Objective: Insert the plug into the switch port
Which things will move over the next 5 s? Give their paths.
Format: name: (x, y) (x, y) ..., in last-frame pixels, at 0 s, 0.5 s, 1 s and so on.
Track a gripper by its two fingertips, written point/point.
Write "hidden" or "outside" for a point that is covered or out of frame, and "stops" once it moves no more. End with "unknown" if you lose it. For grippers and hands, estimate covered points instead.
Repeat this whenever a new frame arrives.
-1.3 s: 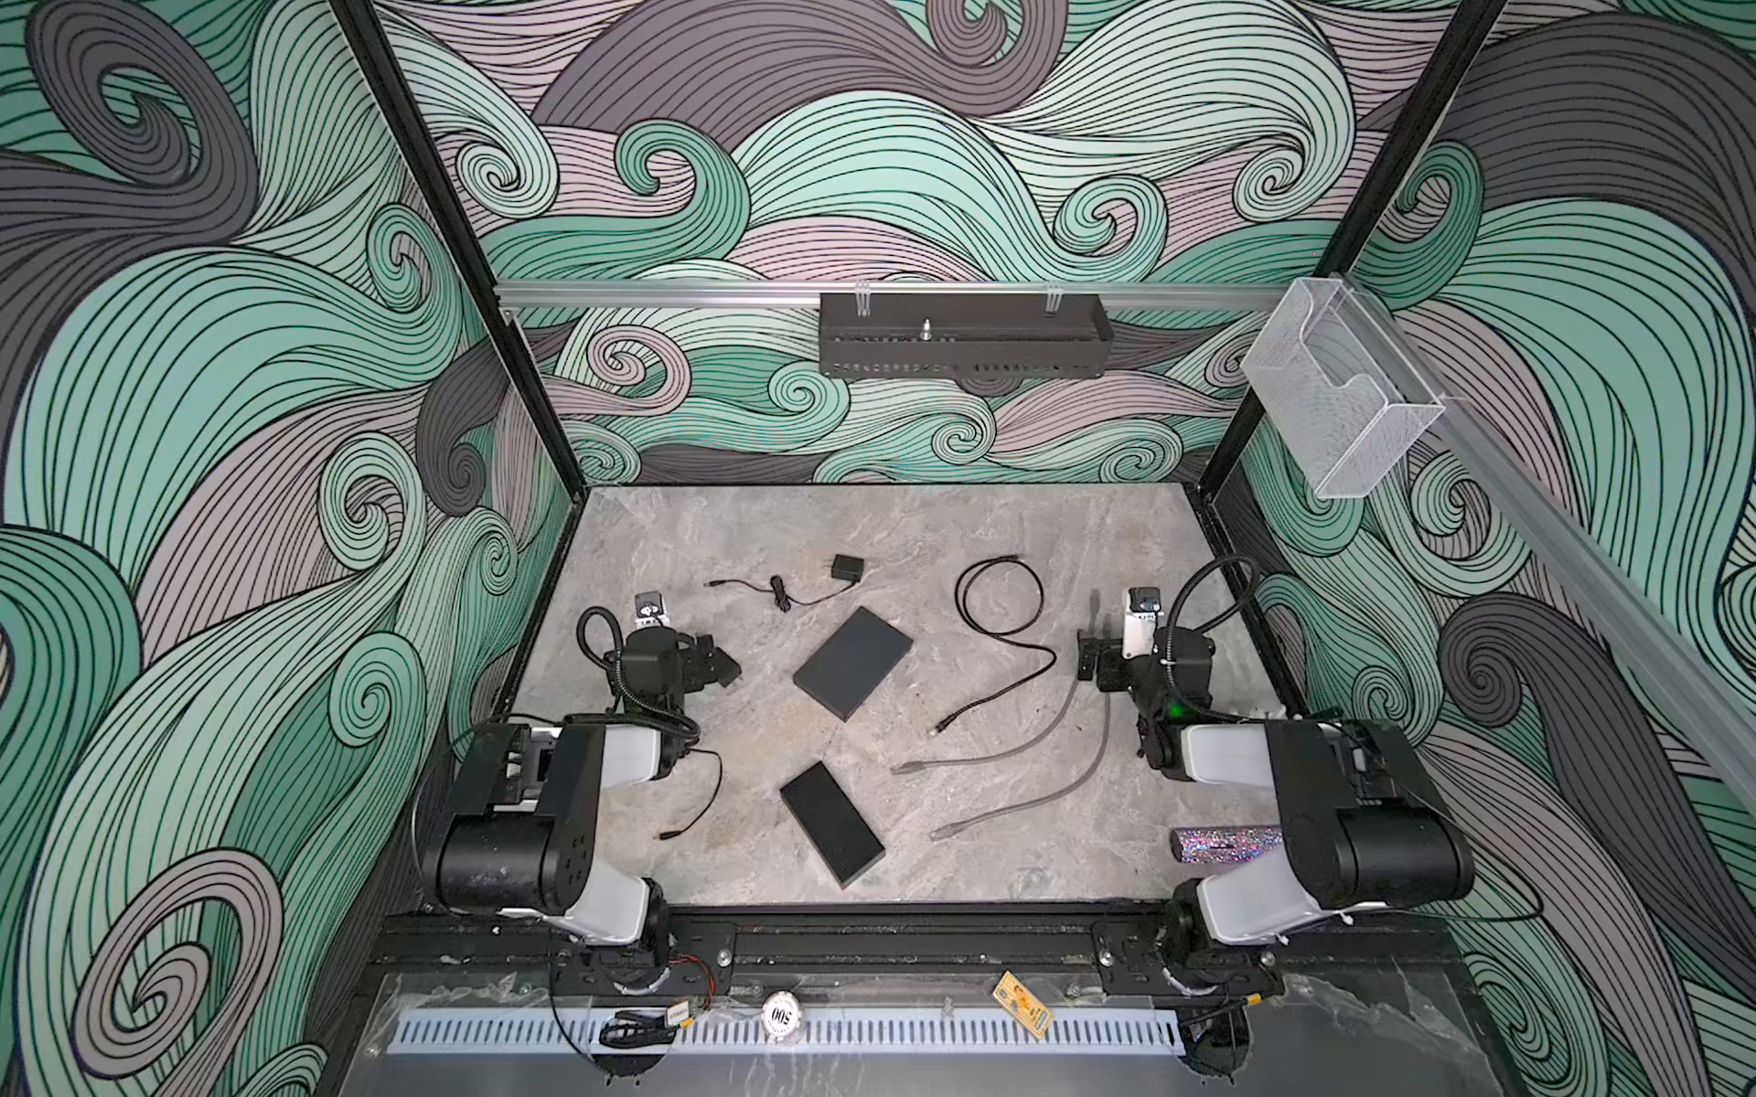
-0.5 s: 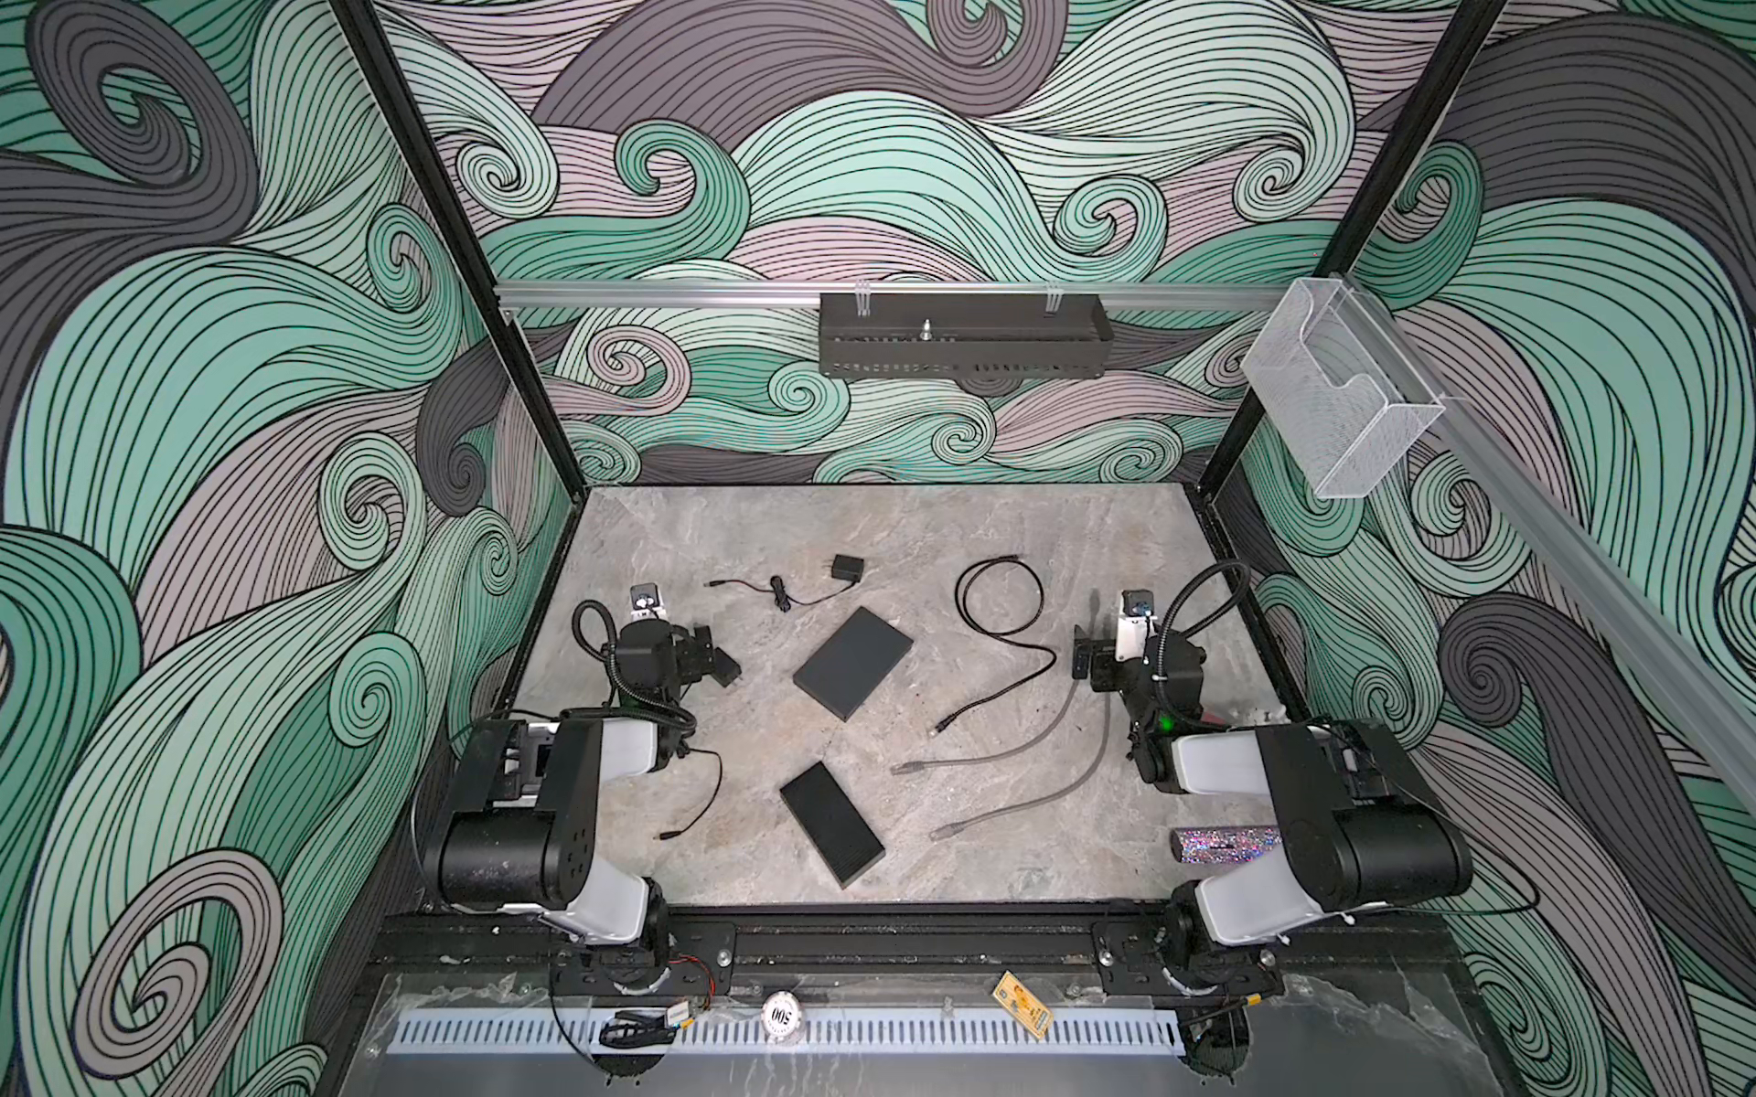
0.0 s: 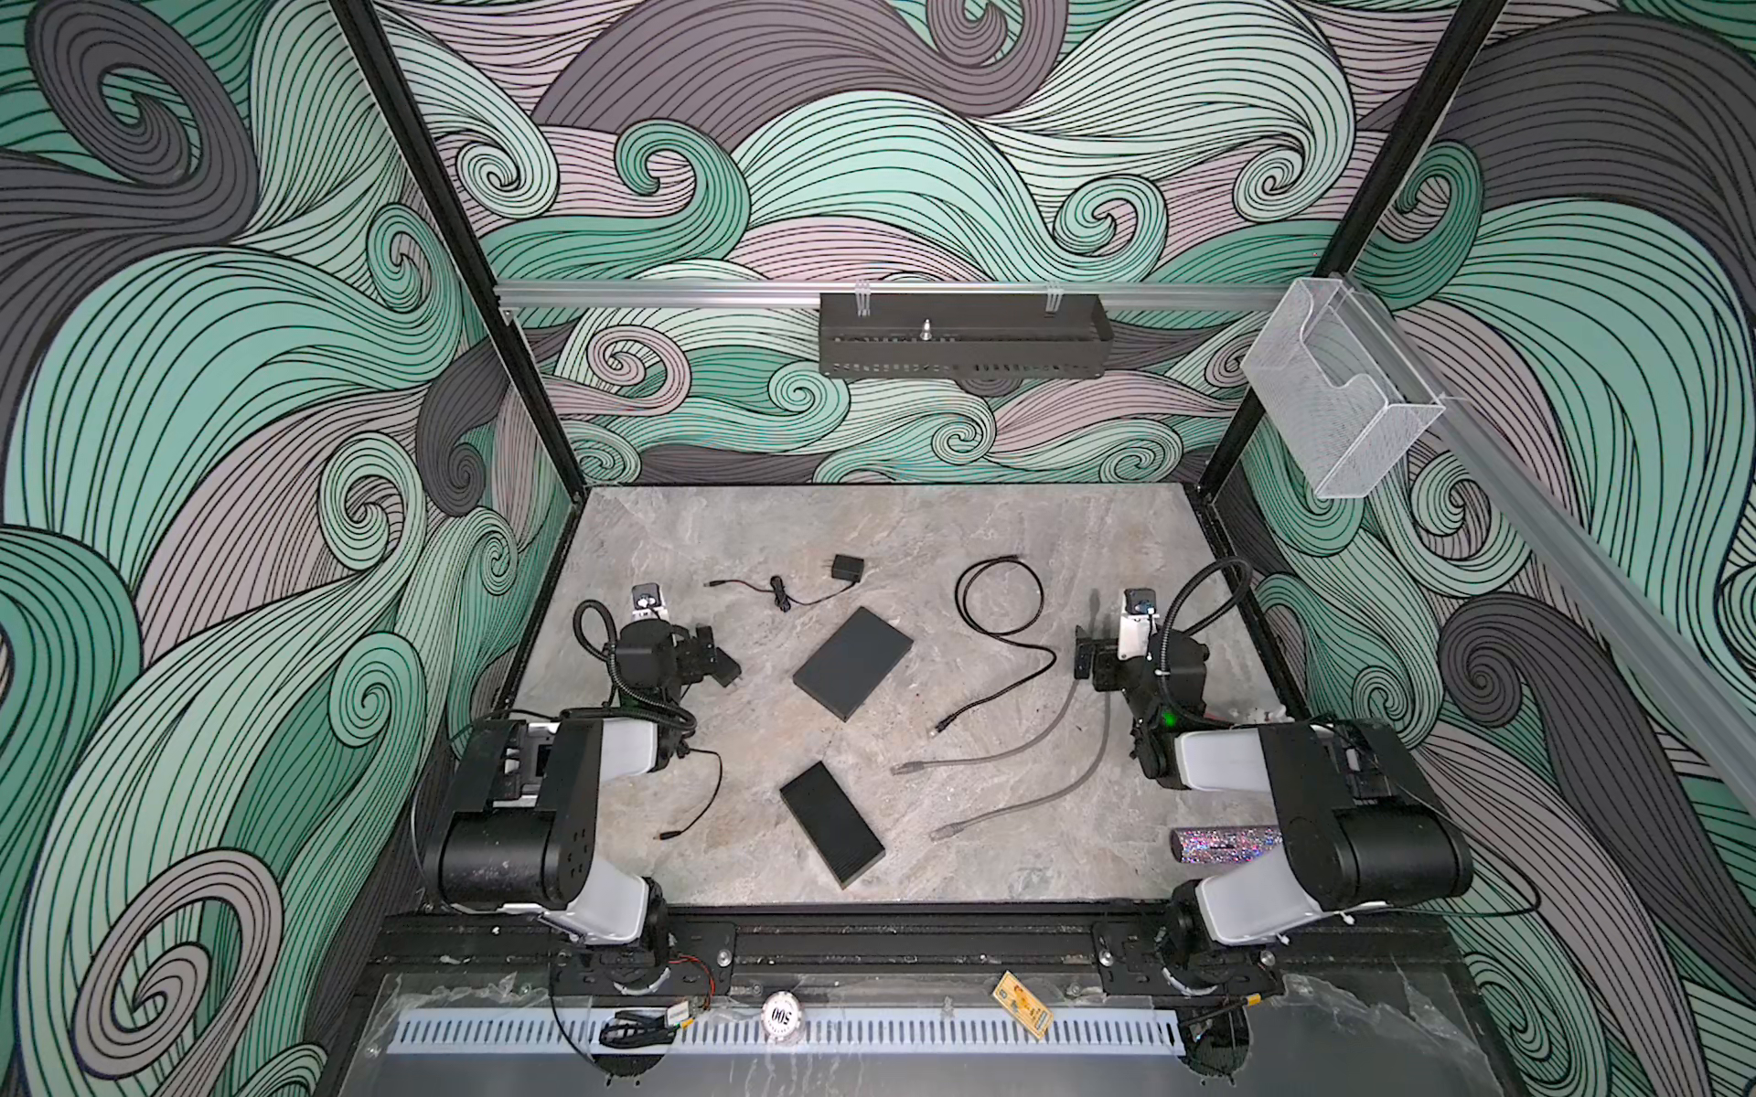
black power adapter with cable: (700, 730) (700, 730) (700, 730) (700, 730) (700, 730) (700, 730) (701, 728) (704, 723) (713, 710) (725, 697) (732, 693)
robot's left gripper: (629, 639)/(694, 628) (668, 578)/(741, 571) (687, 650)/(749, 625) (710, 771)/(739, 750) (704, 824)/(731, 807) (698, 799)/(738, 779) (712, 806)/(719, 803) (737, 775)/(739, 775) (776, 713)/(778, 713) (800, 697)/(802, 697) (807, 692)/(809, 692)
robot's right gripper: (1081, 628)/(1146, 626) (1101, 547)/(1169, 564) (1015, 643)/(1073, 643) (971, 772)/(1018, 743) (981, 789)/(1027, 757) (976, 794)/(1020, 765) (977, 801)/(1021, 771) (975, 803)/(1019, 776) (929, 807)/(965, 771) (914, 811)/(939, 774) (910, 812)/(946, 767)

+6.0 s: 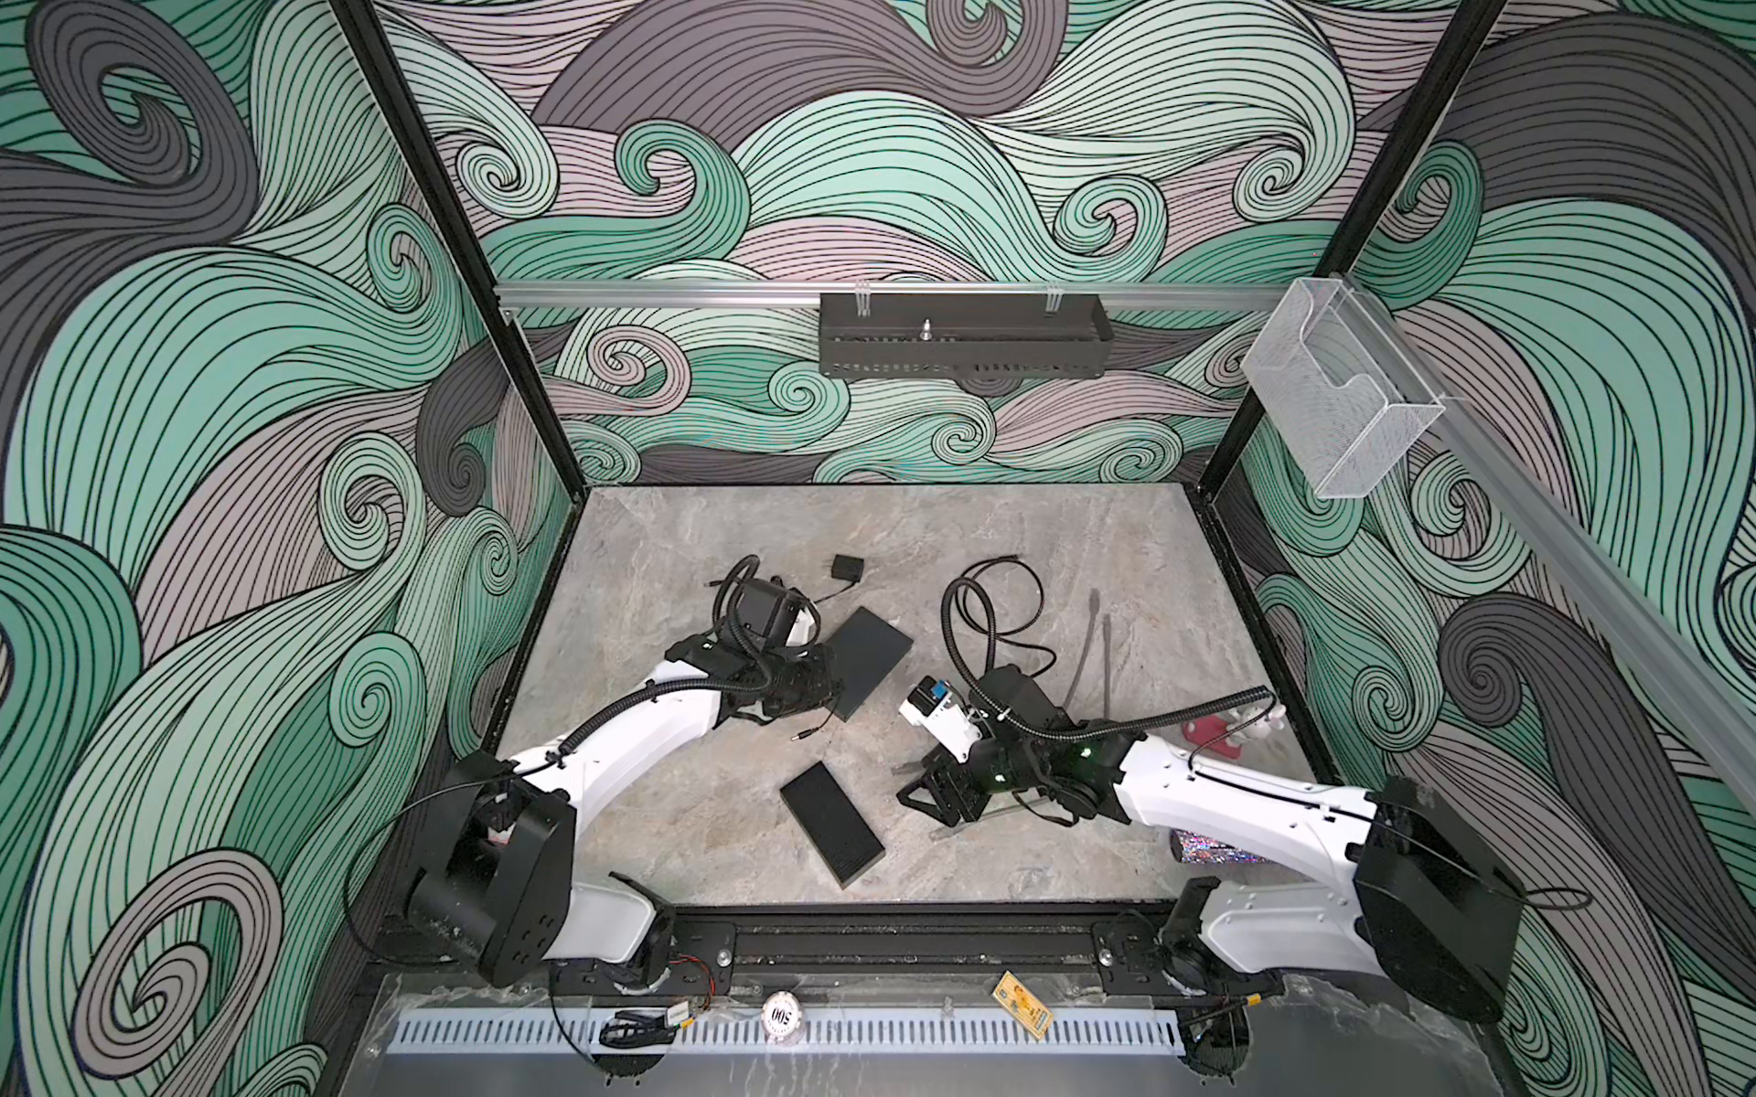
black power adapter with cable: (738, 688) (739, 688) (740, 688) (741, 688) (760, 688) (844, 715) (896, 751) (924, 783) (919, 777) stops
robot's left gripper: (841, 689)/(842, 688) (838, 679)/(839, 678) (840, 678)/(841, 678) (838, 682)/(839, 681) (811, 656)/(868, 644) (853, 661)/(890, 680) (927, 705)/(942, 730) (935, 714)/(946, 734) (910, 699)/(933, 730) (908, 682)/(929, 717) (921, 670)/(936, 695)
robot's right gripper: (899, 798)/(922, 766) (842, 737)/(865, 728) (827, 725)/(841, 724) (814, 715)/(821, 716) (834, 706)/(835, 706) (932, 694)/(932, 694) (949, 710)/(949, 710) (951, 691)/(952, 691) (959, 676)/(959, 677) (959, 658)/(959, 659) (958, 654)/(957, 655)

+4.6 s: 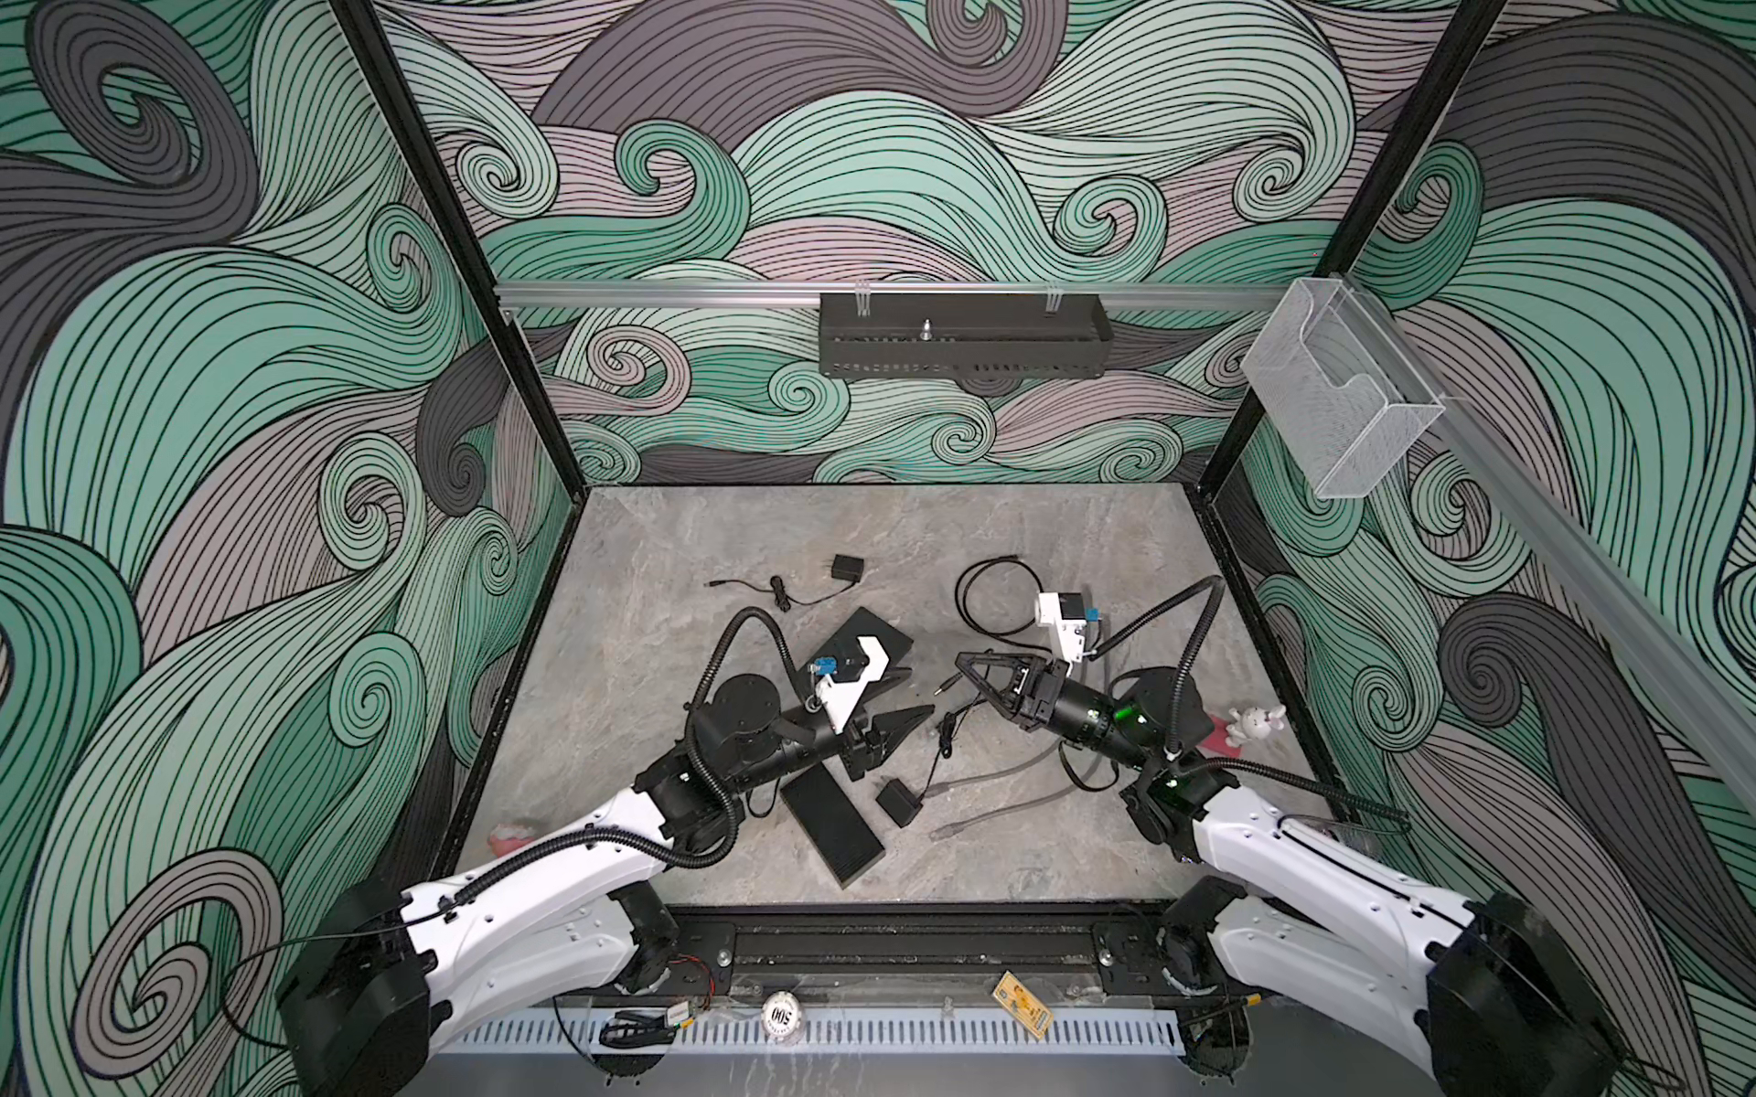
black power adapter with cable: (922, 768) (922, 765) (922, 765) (922, 765) (924, 762) (919, 761) (909, 775) (914, 812) stops
robot's left gripper: (911, 672)/(931, 707) (921, 671)/(936, 695) (934, 668)/(943, 685) (941, 669)/(950, 684) (946, 678)/(947, 681) (923, 678)/(925, 681) (888, 759)/(888, 763) (889, 797)/(888, 801) stops
robot's right gripper: (958, 657)/(958, 657) (957, 653)/(957, 654) (957, 653)/(956, 653) (957, 652)/(957, 653) (959, 652)/(959, 652) (959, 672)/(962, 672) (966, 820)/(967, 784) (929, 801)/(928, 783) (925, 803)/(925, 784) (918, 806)/(918, 784) (910, 818)/(909, 799)

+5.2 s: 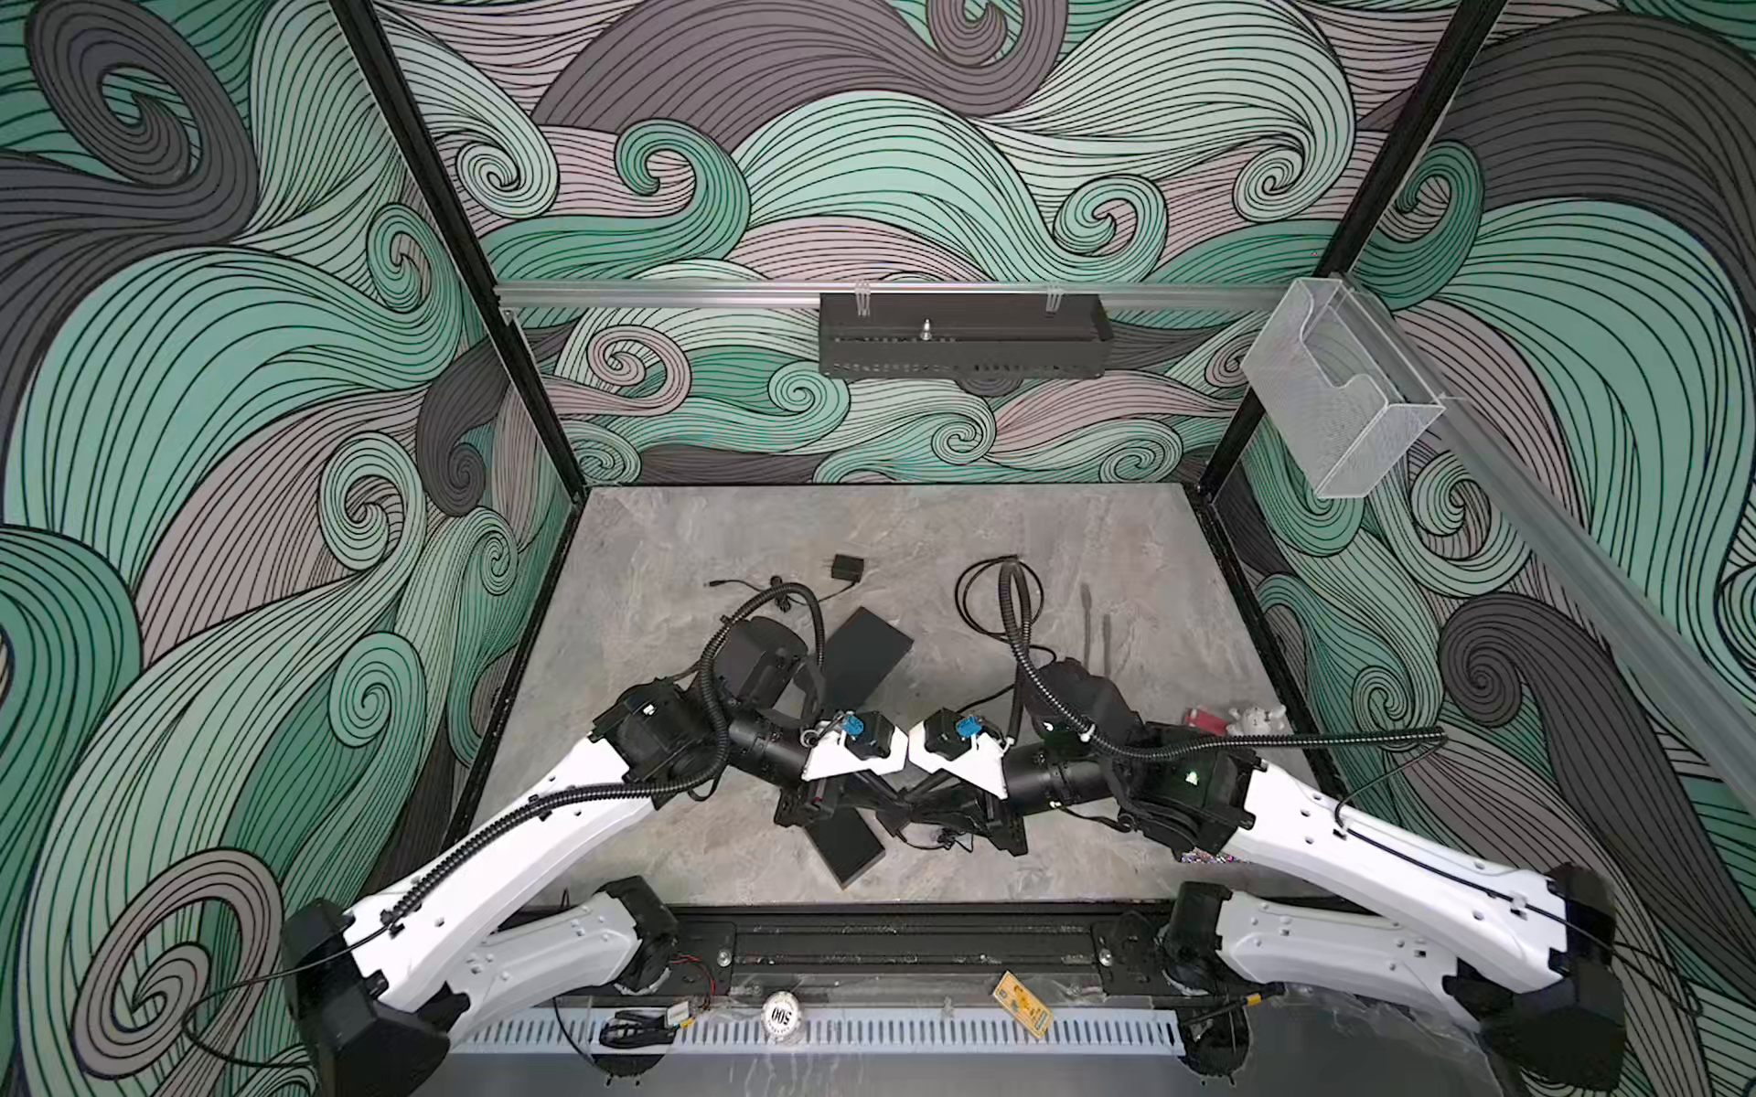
black power adapter with cable: (919, 823) (919, 820) (930, 801) (939, 793) stops
robot's left gripper: (893, 800)/(892, 804) (900, 776)/(893, 818) (847, 691)/(897, 731) (798, 799)/(852, 784) (803, 800)/(867, 767) (781, 823)/(850, 800) (790, 843)/(853, 820) (787, 809)/(842, 793) (776, 735)/(852, 735) (786, 829)/(851, 791) (796, 829)/(857, 784)
robot's right gripper: (908, 817)/(908, 803) (910, 807)/(910, 803) (973, 690)/(975, 688) (990, 719)/(991, 717) (1012, 740)/(1013, 738) stops

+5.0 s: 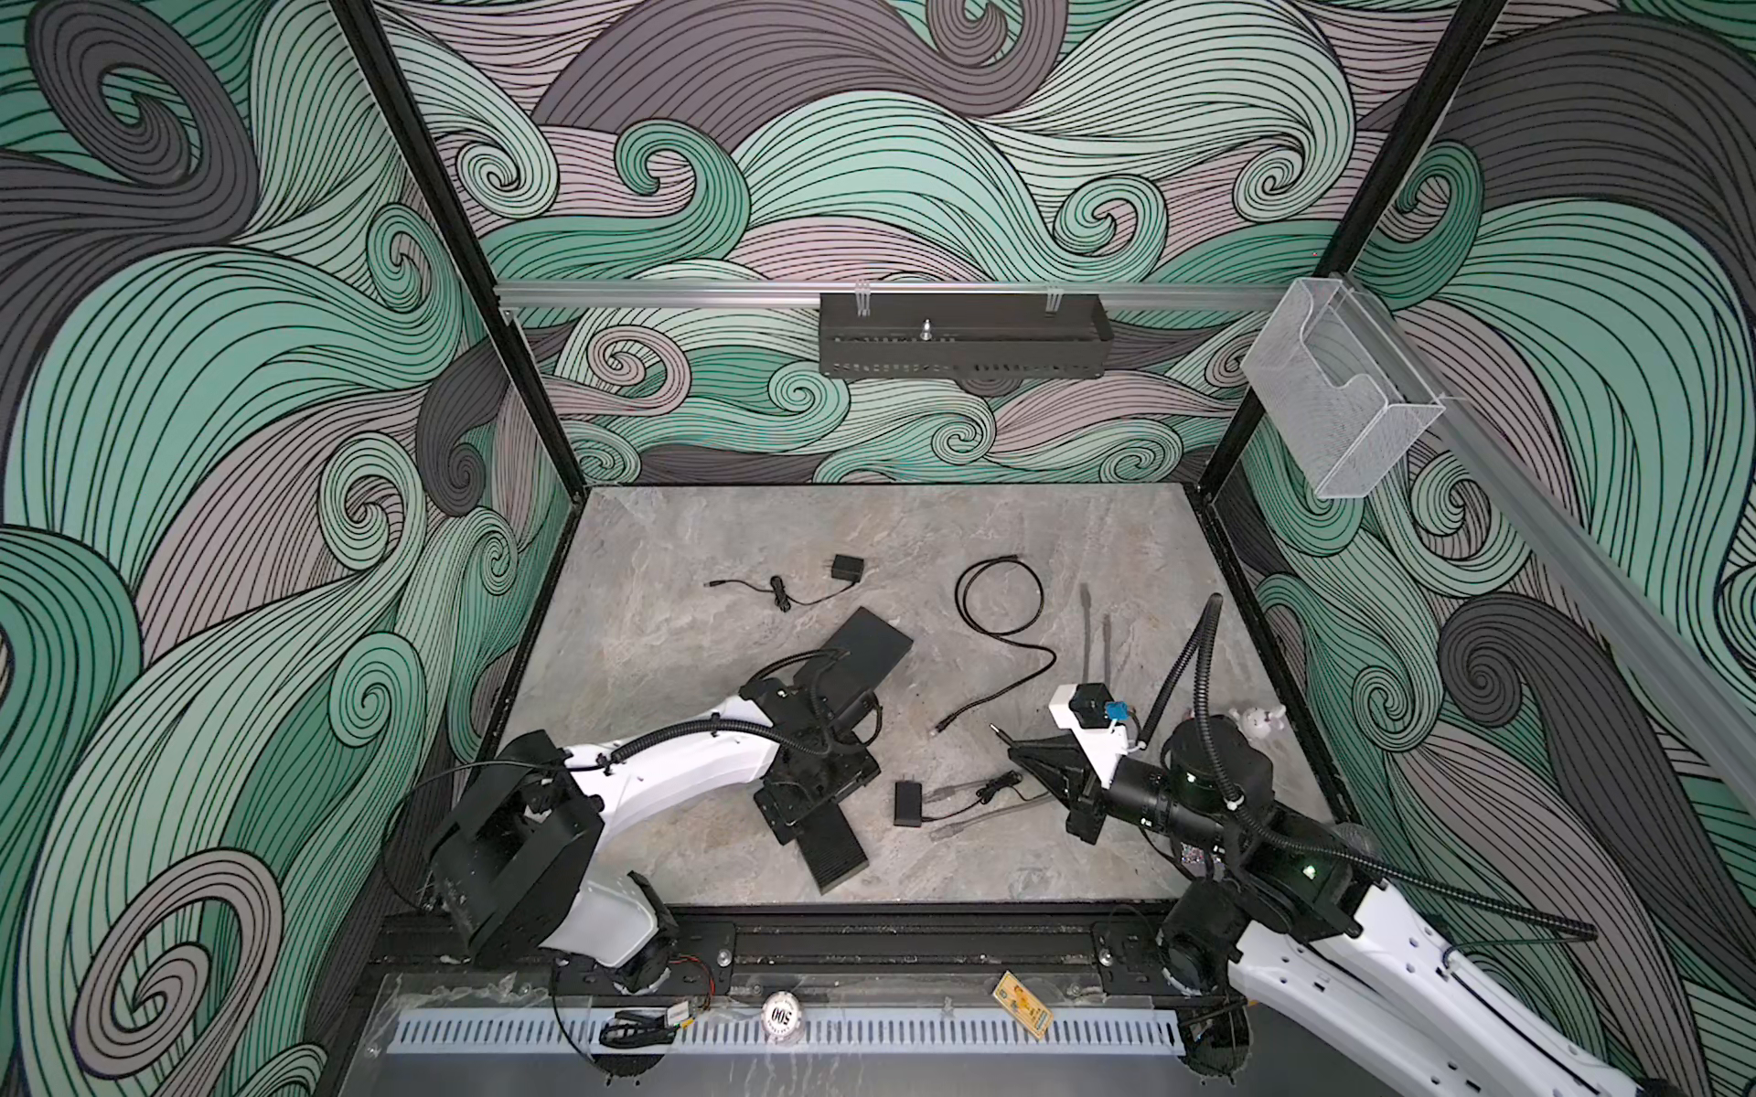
black power adapter with cable: (944, 795) (944, 795) (944, 795) (944, 795) (943, 796) (941, 801) (938, 801) (939, 801) (940, 801) (932, 807) (917, 820)
small black network switch: (818, 825) (818, 825) (820, 823) (817, 801) (827, 711) (795, 792) (790, 812) (796, 802) stops
robot's left gripper: (800, 829)/(860, 783) (781, 840)/(843, 797) (791, 837)/(842, 803) (786, 808)/(830, 790) (817, 680)/(859, 704) (796, 770)/(801, 819) (804, 787)/(784, 834) (811, 781)/(789, 825) (830, 761)/(799, 829) (823, 638)/(852, 714) (743, 744)/(776, 734)
robot's right gripper: (1008, 752)/(1010, 750) (1007, 752)/(1008, 750) (1006, 754)/(1007, 752) (1008, 754)/(1009, 752) (1008, 754)/(1009, 753) (981, 780)/(982, 779) (967, 781)/(968, 780) (968, 788)/(968, 786) (977, 790)/(978, 789) (956, 816)/(957, 814) (898, 850)/(898, 848)

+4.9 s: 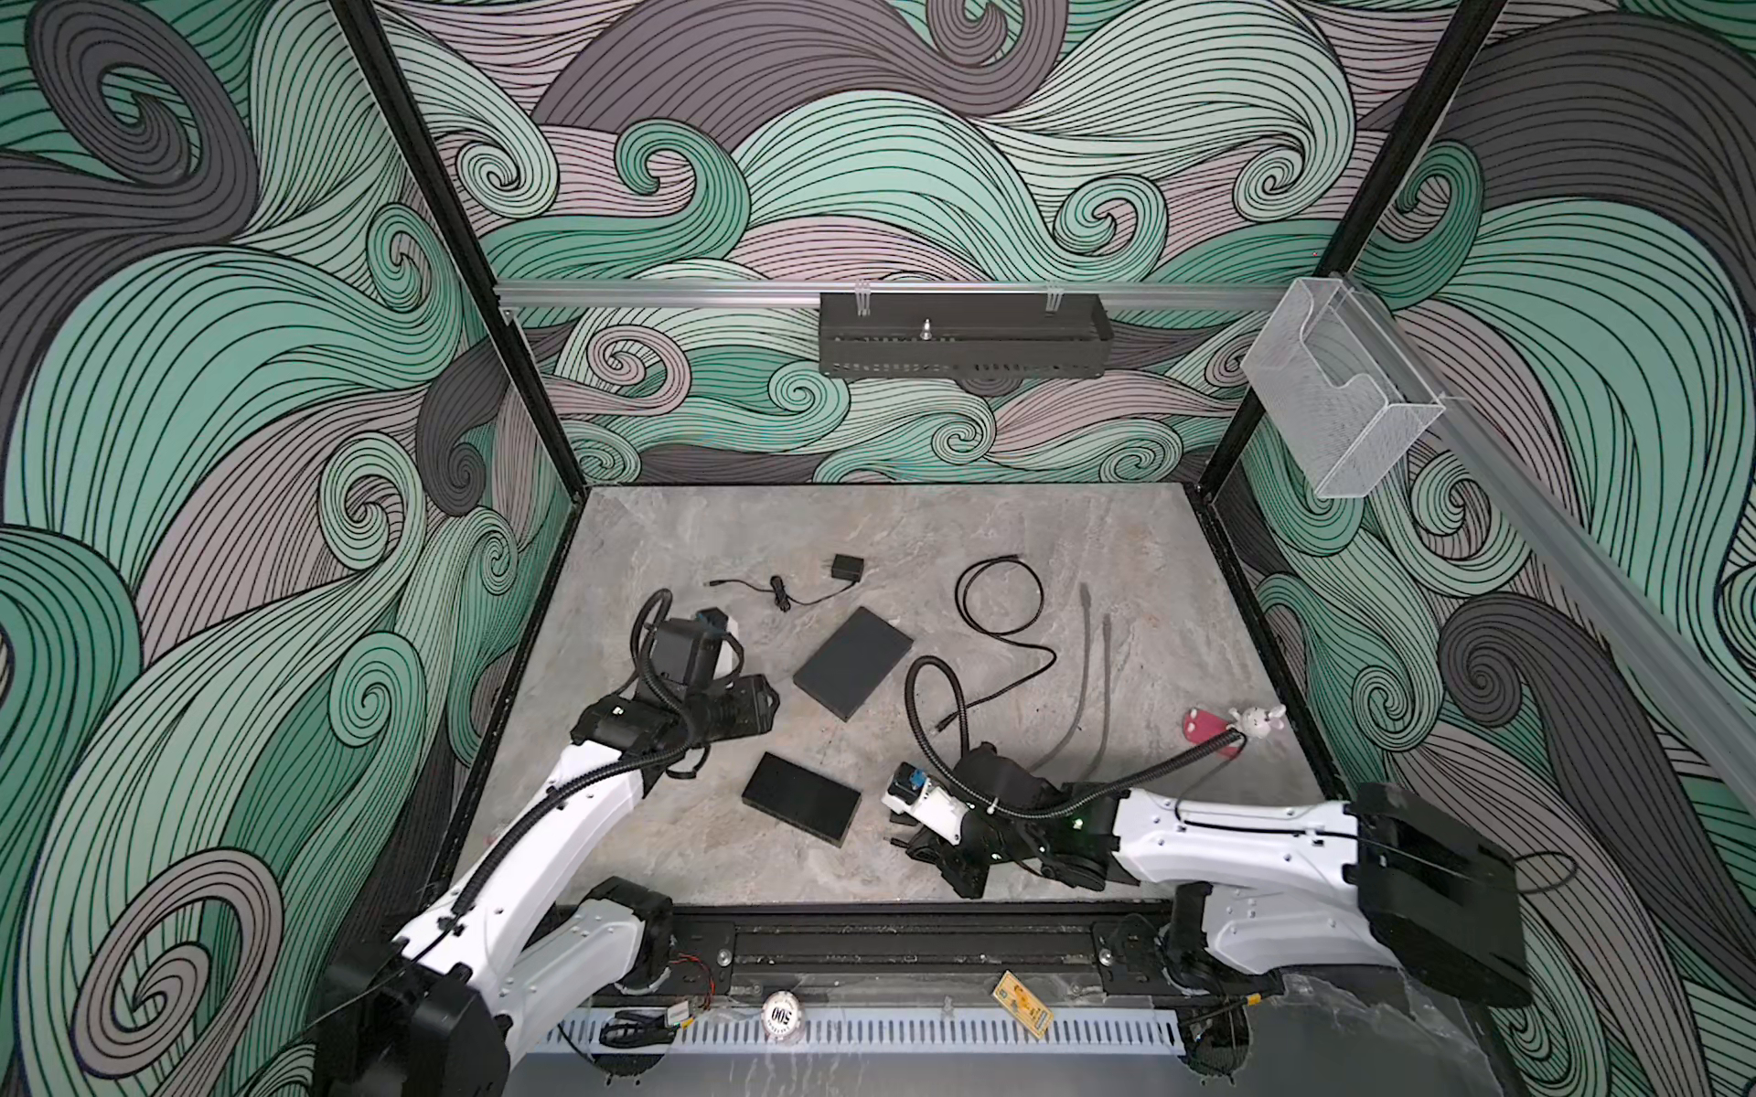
robot's left gripper: (743, 706)/(778, 700) (741, 752)/(774, 739) (740, 771)/(772, 759) (749, 765)/(775, 755) (761, 756)/(774, 752) (766, 753)/(778, 749) (764, 754)/(777, 749) (755, 759)/(780, 750) (766, 764)/(789, 757) stops
robot's right gripper: (910, 853)/(910, 851) (873, 845)/(874, 843) (869, 836)/(869, 834) (866, 835)/(867, 833) (867, 837)/(867, 836) (867, 836)/(868, 835) (865, 835)/(865, 833) (861, 831)/(861, 830) (875, 825)/(876, 824) stops

